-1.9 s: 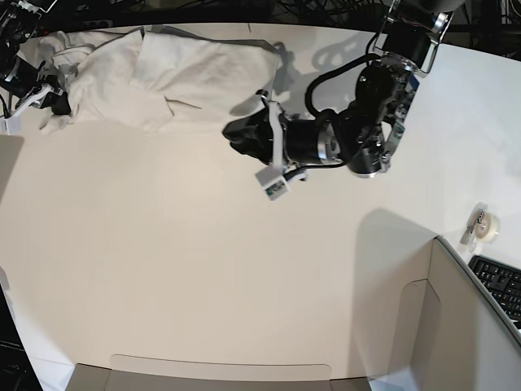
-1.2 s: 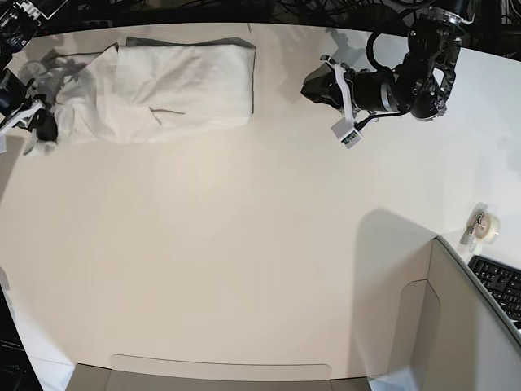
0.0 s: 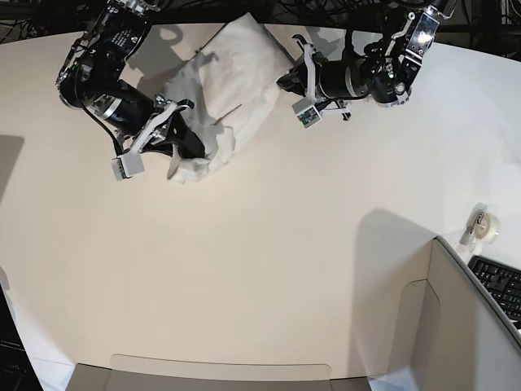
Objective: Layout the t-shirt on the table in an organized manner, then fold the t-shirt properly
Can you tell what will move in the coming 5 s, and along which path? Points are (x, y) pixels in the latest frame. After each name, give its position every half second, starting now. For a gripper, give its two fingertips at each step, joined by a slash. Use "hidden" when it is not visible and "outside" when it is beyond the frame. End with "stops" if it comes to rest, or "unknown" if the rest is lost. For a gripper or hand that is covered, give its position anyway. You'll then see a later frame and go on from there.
white t-shirt: (225, 97) (228, 103) (233, 105) (235, 105) (234, 107) (234, 110) (237, 112) (238, 113) (237, 116) (235, 122) (225, 150)
robot's left gripper: (291, 68)/(291, 68) (299, 76)/(298, 76) (336, 45)/(336, 45) (310, 40)/(309, 40) (289, 57)/(289, 57) (281, 67)/(281, 67) (299, 104)/(298, 104) (298, 99)/(298, 99) (281, 62)/(281, 61) (278, 62)/(278, 62) (283, 108)/(283, 108)
robot's right gripper: (204, 148)/(202, 149) (207, 159)/(205, 160) (219, 163)/(216, 165) (223, 160)/(221, 161) (223, 167)/(221, 168) (218, 170)/(216, 171) (227, 170)/(225, 171) (221, 168)/(219, 169) (219, 176)/(217, 177) (213, 177)/(210, 178) (199, 204)/(197, 205)

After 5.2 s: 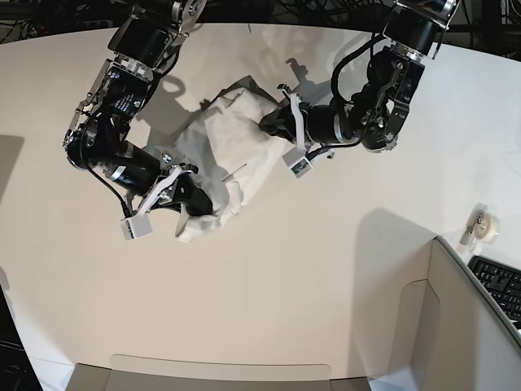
white t-shirt: (221, 159) (227, 155) (233, 153) (235, 153) (238, 152) (236, 154) (239, 153) stops
robot's left gripper: (276, 113)/(276, 113) (268, 117)/(268, 117) (268, 119)/(268, 119) (272, 122)/(267, 116) (337, 157)/(323, 146) (338, 130)/(325, 120) (338, 131)/(325, 120) (338, 131)/(325, 121) (336, 129)/(327, 122) (334, 122)/(332, 121) (334, 123)/(332, 122)
robot's right gripper: (209, 205)/(207, 205) (250, 180)/(248, 180) (282, 148)/(280, 149) (279, 146)/(277, 147) (285, 141)/(275, 145) (282, 159)/(271, 167) (299, 139)/(280, 158) (323, 153)/(303, 177) (265, 241)/(261, 244) (234, 177)/(234, 177) (298, 117)/(298, 117)

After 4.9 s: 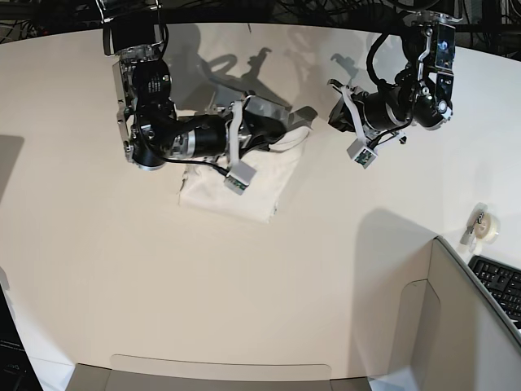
white t-shirt: (241, 152) (241, 152) (242, 150) (242, 150) (241, 149) (241, 147) (240, 143) (224, 124) (206, 119) (206, 128) (200, 131)
robot's left gripper: (334, 122)/(332, 121) (337, 128)/(336, 127) (338, 128)/(336, 127) (338, 127)/(337, 126) (323, 153)/(322, 152) (246, 108)/(245, 107) (251, 89)/(251, 88) (294, 113)/(294, 113) (308, 126)/(307, 126) (288, 103)/(288, 102) (232, 66)/(231, 66)
robot's right gripper: (284, 123)/(284, 124) (226, 189)/(226, 189) (247, 114)/(247, 114) (267, 113)/(267, 113) (240, 221)/(240, 221) (261, 219)/(261, 219) (266, 189)/(266, 190) (215, 179)/(215, 179) (187, 178)/(187, 179) (194, 183)/(194, 183) (173, 189)/(173, 189)

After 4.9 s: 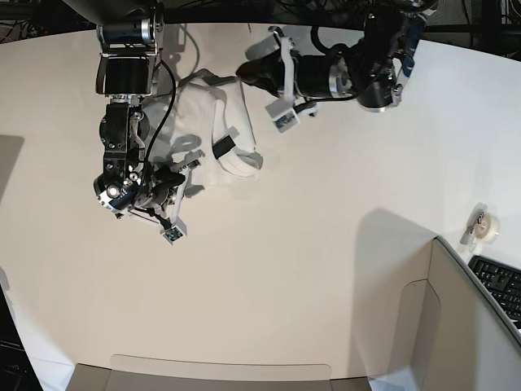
white t-shirt: (200, 130) (198, 136) (195, 141) (193, 145) (193, 145) (193, 145) (195, 141) (199, 135) (188, 133) (182, 132) (182, 132)
robot's left gripper: (242, 72)/(242, 72) (235, 88)/(235, 87) (246, 107)/(246, 107) (274, 140)/(274, 140) (297, 157)/(297, 157) (293, 98)/(292, 97) (245, 85)/(244, 84) (228, 101)/(228, 101) (231, 130)/(231, 130) (241, 140)/(240, 139) (289, 169)/(289, 169)
robot's right gripper: (177, 189)/(177, 189) (169, 185)/(169, 185) (148, 190)/(148, 190) (128, 188)/(128, 188) (106, 192)/(105, 192) (130, 186)/(130, 187) (140, 182)/(140, 182) (142, 159)/(142, 159) (130, 126)/(130, 126) (110, 141)/(110, 141) (136, 182)/(136, 182)

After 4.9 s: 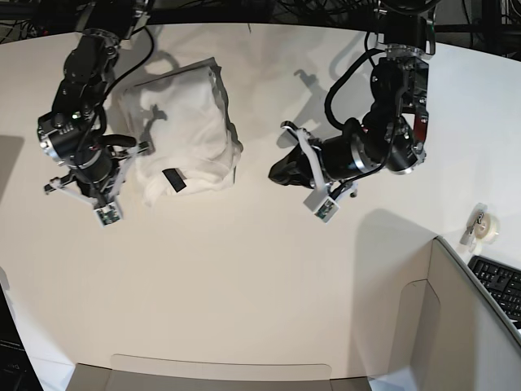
white t-shirt: (182, 132) (182, 132) (156, 136) (129, 140) (60, 152) (16, 134) stops
robot's left gripper: (273, 175)/(272, 174) (334, 144)/(334, 143) (336, 127)/(336, 127) (336, 122)/(336, 122) (335, 122)/(335, 121) (335, 116)/(335, 116) (335, 117)/(334, 117) (334, 122)/(333, 121) (329, 96)/(328, 95) (328, 66)/(328, 66) (366, 76)/(365, 76)
robot's right gripper: (111, 185)/(111, 185) (168, 155)/(168, 155) (186, 132)/(186, 132) (154, 128)/(154, 128) (64, 137)/(64, 138) (22, 123)/(22, 123) (5, 132)/(5, 132) (7, 144)/(7, 144) (85, 89)/(85, 89) (108, 44)/(108, 44) (114, 10)/(114, 10)

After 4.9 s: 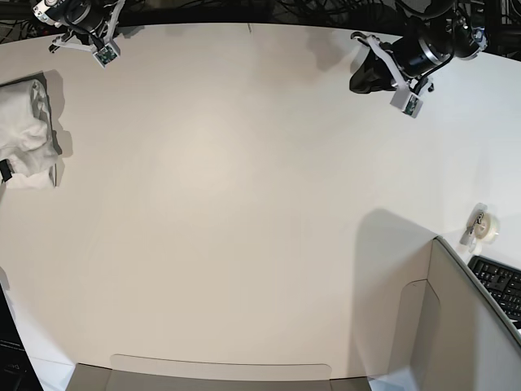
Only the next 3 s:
robot's left gripper: (354, 83)/(354, 83) (398, 67)/(397, 67) (420, 22)/(419, 22) outside outside outside outside
robot's right gripper: (117, 25)/(117, 25) (95, 8)/(95, 8) outside outside outside outside outside

